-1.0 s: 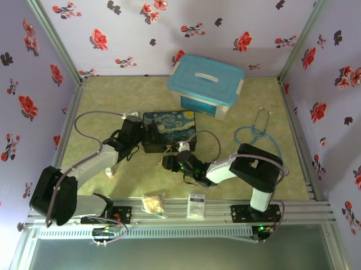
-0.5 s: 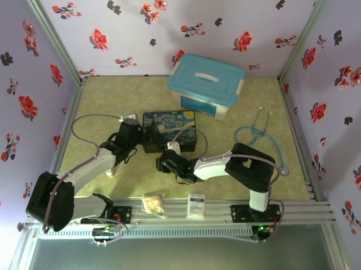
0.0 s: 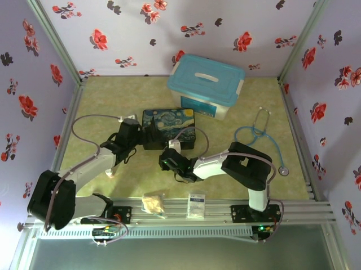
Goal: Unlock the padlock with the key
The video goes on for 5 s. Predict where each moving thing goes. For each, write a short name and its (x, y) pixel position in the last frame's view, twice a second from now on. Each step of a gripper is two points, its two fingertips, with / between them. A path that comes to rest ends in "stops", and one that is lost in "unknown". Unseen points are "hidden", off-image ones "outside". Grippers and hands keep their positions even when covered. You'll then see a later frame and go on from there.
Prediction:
brass padlock: hidden (168, 155) (172, 151) (176, 147) (181, 146) (188, 149) (195, 155) (212, 160) (218, 162) (225, 164) (229, 165)
small key: hidden (162, 163) (165, 158) (169, 152) (173, 150) (181, 153) (189, 160) (206, 166) (215, 169) (224, 171) (230, 173)
robot's left gripper: (131, 134)/(150, 130) (134, 130)/(152, 128) (137, 130)/(152, 128) (140, 129)/(153, 128) (141, 128)/(153, 127) (137, 130)/(152, 129) (133, 125)/(151, 124) (129, 125)/(147, 124) (123, 130)/(141, 128) (111, 129)/(131, 124) (89, 137)/(110, 132)
robot's right gripper: (162, 158)/(165, 158) (166, 157)/(168, 158) (167, 151)/(167, 152) (171, 147)/(171, 148) (179, 144)/(180, 145) (188, 149)/(188, 150) (193, 154)/(194, 155) (208, 161)/(209, 161) (219, 164)/(224, 165) (227, 161)/(238, 162) (243, 130)/(262, 133)

